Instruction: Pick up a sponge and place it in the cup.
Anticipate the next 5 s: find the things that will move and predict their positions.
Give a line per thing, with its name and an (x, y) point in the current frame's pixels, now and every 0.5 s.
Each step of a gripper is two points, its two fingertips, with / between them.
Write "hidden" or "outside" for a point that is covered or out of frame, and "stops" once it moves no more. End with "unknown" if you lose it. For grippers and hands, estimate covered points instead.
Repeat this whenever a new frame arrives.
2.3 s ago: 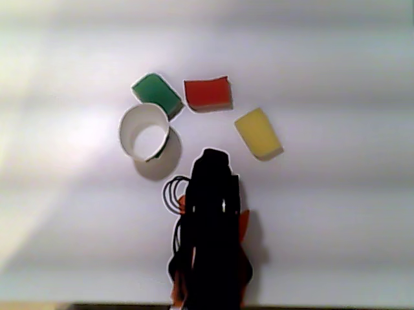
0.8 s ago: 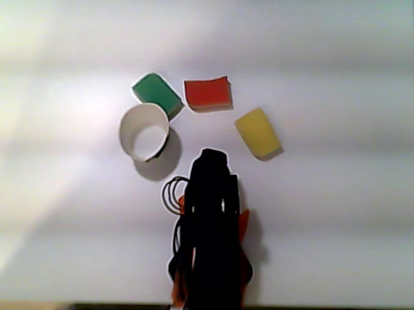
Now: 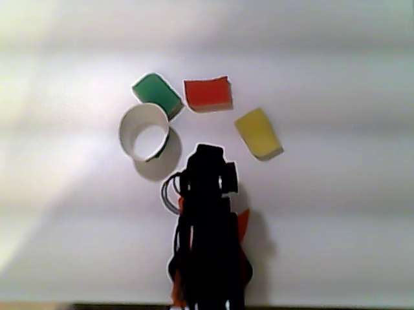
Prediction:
red sponge: (208, 94) (208, 94) (208, 94) (208, 94) (208, 94) (208, 94) (208, 94) (209, 93) (208, 85) (191, 77) (154, 74)
black robot gripper: (206, 158)/(213, 159) (205, 129)/(214, 130) (204, 100)/(214, 101) (202, 87)/(214, 82) (199, 97)/(212, 78) (198, 105)/(212, 74) (197, 107)/(209, 75) (202, 103)/(209, 84) (201, 93)/(206, 78) (184, 85)/(190, 70) (149, 81)/(153, 66)

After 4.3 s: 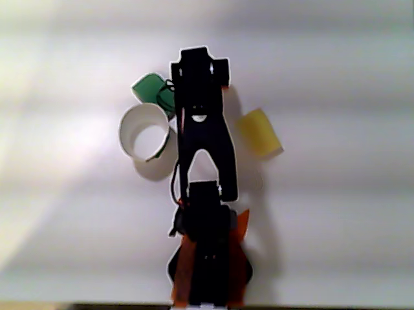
red sponge: (206, 79) (169, 75) (146, 82) (145, 106) (146, 114) (145, 132) (145, 138) stops
black robot gripper: (199, 87)/(204, 72) (163, 83)/(168, 68) (141, 90)/(146, 75) (141, 114)/(146, 99) (141, 120)/(153, 106) (138, 119)/(173, 105) (158, 123)/(182, 112) (193, 132)/(204, 130) (202, 137)/(210, 136) (207, 134)/(214, 134) (210, 156)/(217, 156)

